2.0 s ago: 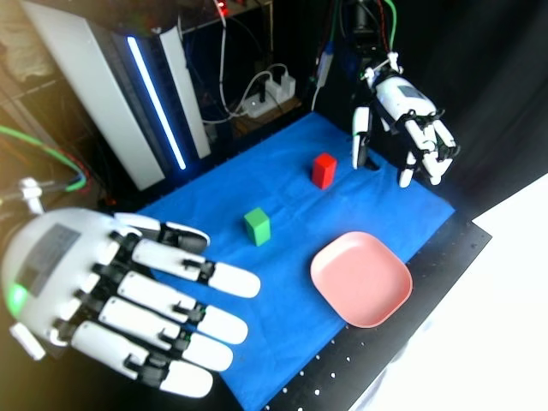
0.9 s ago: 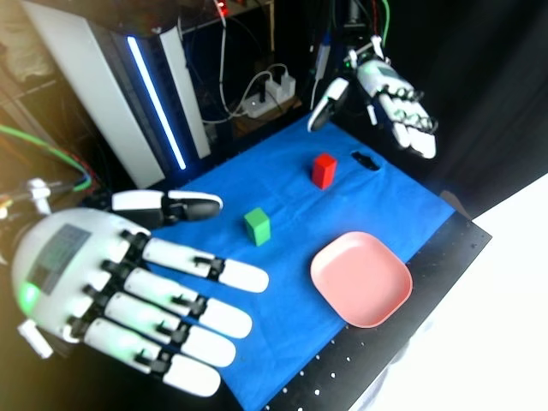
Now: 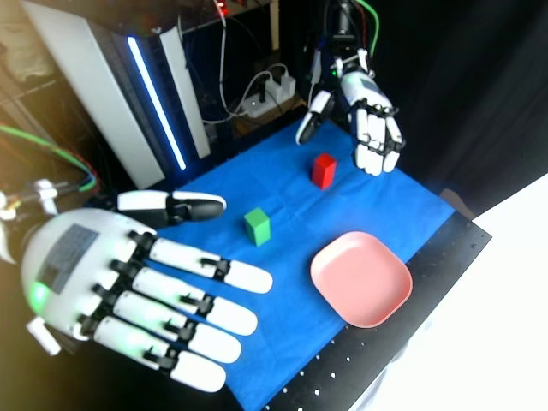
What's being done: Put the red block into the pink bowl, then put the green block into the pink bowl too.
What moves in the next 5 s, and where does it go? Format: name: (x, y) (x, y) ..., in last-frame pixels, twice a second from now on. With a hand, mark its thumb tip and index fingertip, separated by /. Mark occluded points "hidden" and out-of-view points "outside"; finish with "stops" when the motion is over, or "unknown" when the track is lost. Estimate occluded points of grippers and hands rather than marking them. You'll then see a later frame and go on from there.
red block: (324, 170) (324, 170) (324, 171) (325, 171) (326, 172) (334, 173) (353, 174) (372, 175) (383, 182) (387, 192) (380, 204)
left robot hand: (224, 205)/(271, 283) (222, 215)/(281, 278) (220, 220)/(288, 273) (220, 217)/(290, 267) (221, 215)/(292, 261) (222, 212)/(294, 257) (223, 208)/(296, 254) (225, 204)/(297, 252) (227, 203)/(298, 251) stops
right robot hand: (299, 142)/(361, 166) (305, 147)/(356, 178) (309, 153)/(350, 185) (312, 158)/(343, 184) (314, 163)/(336, 183) (324, 166)/(339, 183) (343, 166)/(357, 185) (363, 165)/(375, 187) (373, 170)/(385, 195) (378, 179)/(390, 207) (372, 191)/(382, 221)

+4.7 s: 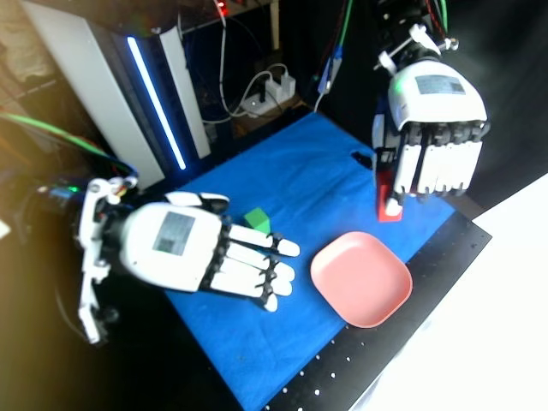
red block: (389, 196) (375, 209) (363, 221) (361, 226) (359, 230) (360, 263) (360, 270) stops
left robot hand: (228, 202)/(298, 250) (233, 202)/(302, 247) (237, 201)/(305, 245) (237, 201)/(305, 244) (238, 200)/(306, 243) (239, 200)/(306, 242) (237, 197)/(306, 233) (239, 201)/(301, 229) (245, 211)/(287, 227) (247, 215)/(278, 225) (248, 216)/(276, 222)
right robot hand: (379, 182)/(391, 212) (367, 196)/(376, 226) (358, 208)/(364, 238) (356, 215)/(362, 243) (354, 221)/(360, 248) (349, 222)/(365, 260) (354, 218)/(378, 259) (357, 217)/(382, 256) (356, 216)/(378, 254) stops

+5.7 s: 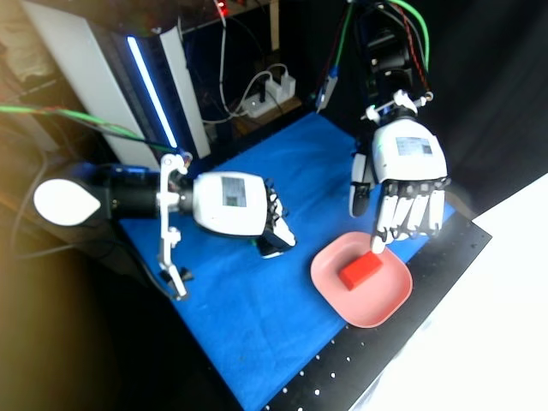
green block: hidden hidden (268, 233) (277, 239) (283, 263) (303, 279) (325, 294) (346, 303) (358, 290) (363, 284) (360, 285)
left robot hand: (249, 218)/(273, 218) (249, 218)/(271, 218) (254, 223)/(282, 224) (260, 234)/(291, 230) (266, 259)/(300, 250) (289, 271)/(320, 265) (310, 284)/(345, 280) (330, 293)/(366, 289) (342, 279)/(379, 280) (347, 272)/(383, 275) (344, 275)/(381, 277)
right robot hand: (355, 215)/(377, 251) (355, 215)/(376, 252) (368, 214)/(371, 239) (366, 212)/(372, 219) (355, 205)/(356, 215) (349, 186)/(351, 195) (332, 143)/(331, 159) (317, 109)/(312, 129) (307, 107)/(302, 128) (301, 105)/(295, 126) (301, 104)/(295, 123)

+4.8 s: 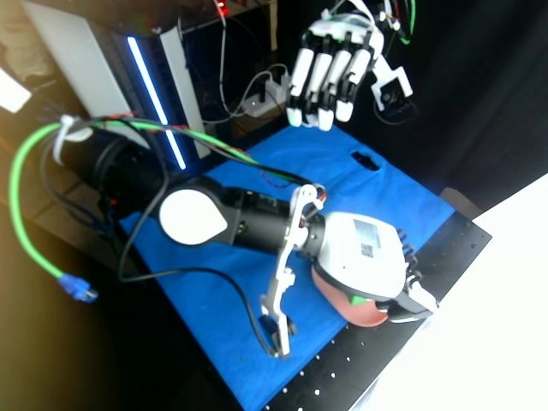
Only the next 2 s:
left robot hand: (344, 275)/(378, 277) (344, 271)/(396, 271) (343, 260)/(407, 260) (331, 213)/(420, 220) (255, 179)/(396, 201)
right robot hand: (301, 104)/(295, 124) (301, 104)/(295, 123) (309, 112)/(305, 133) (342, 119)/(341, 138) (387, 104)/(439, 100)

